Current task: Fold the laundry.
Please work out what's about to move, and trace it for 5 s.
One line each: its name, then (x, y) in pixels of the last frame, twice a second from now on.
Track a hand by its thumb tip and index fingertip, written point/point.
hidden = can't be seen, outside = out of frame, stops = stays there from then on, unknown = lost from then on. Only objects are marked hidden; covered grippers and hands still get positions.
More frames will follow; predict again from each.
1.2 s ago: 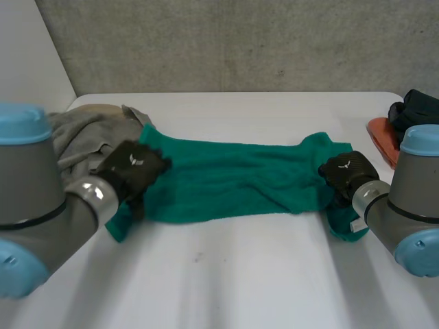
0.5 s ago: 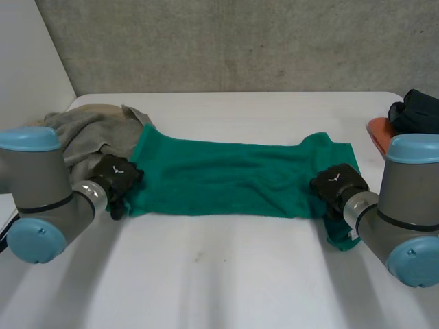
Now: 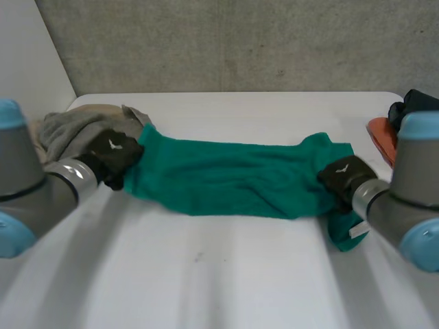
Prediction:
green towel: (244, 180) (257, 146) (246, 114) (240, 159) (240, 163) (240, 162) (240, 159) (253, 174) (256, 210) (247, 66) (240, 133)
left robot hand: (119, 187)/(136, 165) (97, 84)/(111, 69) (102, 60)/(114, 51) (119, 144)/(131, 128) (119, 144)/(131, 128) (115, 141)/(128, 124) (114, 138)/(126, 122) (102, 166)/(115, 149) (99, 209)/(111, 193) (82, 46)/(93, 40) (106, 136)/(119, 123)
right robot hand: (342, 210)/(324, 186) (385, 128)/(368, 110) (368, 92)/(354, 73) (351, 179)/(332, 149) (360, 204)/(342, 160) (353, 202)/(337, 171) (353, 187)/(340, 170) (387, 207)/(368, 193) (405, 226)/(383, 211) (426, 60)/(416, 44) (369, 157)/(356, 141)

